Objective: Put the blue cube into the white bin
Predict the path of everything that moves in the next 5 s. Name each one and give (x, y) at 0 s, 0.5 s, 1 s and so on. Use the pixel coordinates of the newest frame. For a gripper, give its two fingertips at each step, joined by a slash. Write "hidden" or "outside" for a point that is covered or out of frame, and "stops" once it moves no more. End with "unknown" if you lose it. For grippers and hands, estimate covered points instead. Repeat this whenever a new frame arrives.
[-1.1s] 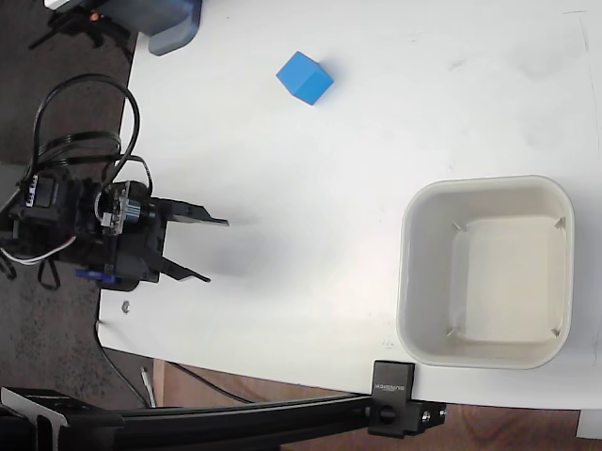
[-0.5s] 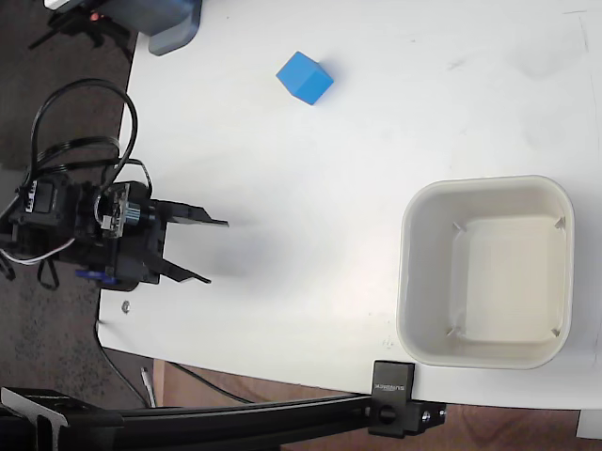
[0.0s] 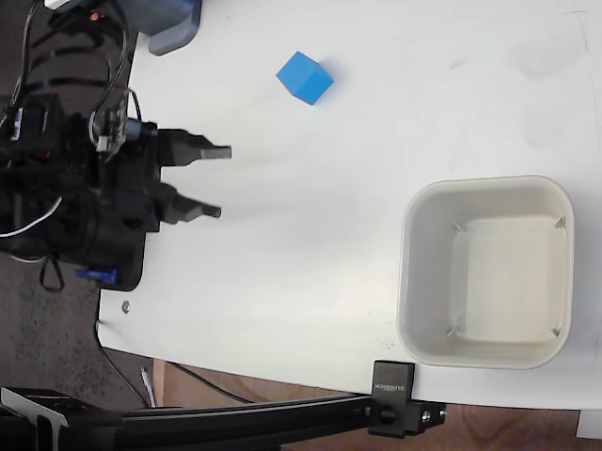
blue cube: (305, 78) (305, 78) (305, 78) (305, 78) (305, 78) (305, 78) (305, 78) (306, 79) (344, 115) (424, 197) (457, 260)
black robot gripper: (230, 152)/(220, 212) (236, 51)/(238, 91) (264, 39)/(279, 76) (278, 38)/(297, 74) (287, 47)/(306, 84) (294, 53)/(313, 90) (298, 58)/(317, 91) (298, 60)/(317, 90) (340, 89)/(354, 135) (426, 165)/(434, 226) (415, 215)/(414, 279)

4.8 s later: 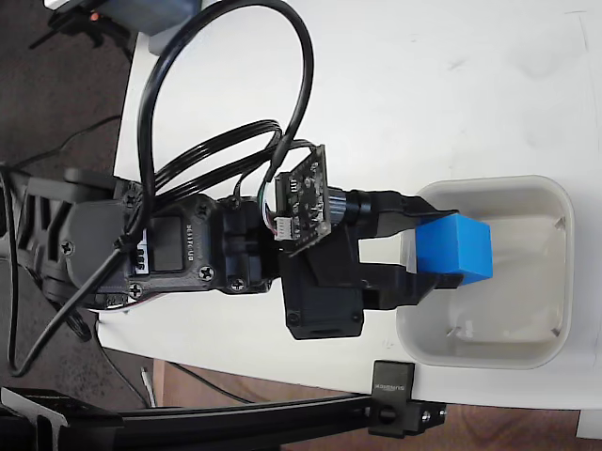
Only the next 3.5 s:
blue cube: (453, 250) (464, 276) (474, 301) (476, 306) stops
black robot gripper: (459, 217)/(463, 280) (348, 211)/(341, 277) (237, 205)/(219, 273) (218, 196)/(201, 255) (224, 205)/(203, 262) (227, 210)/(205, 266) stops

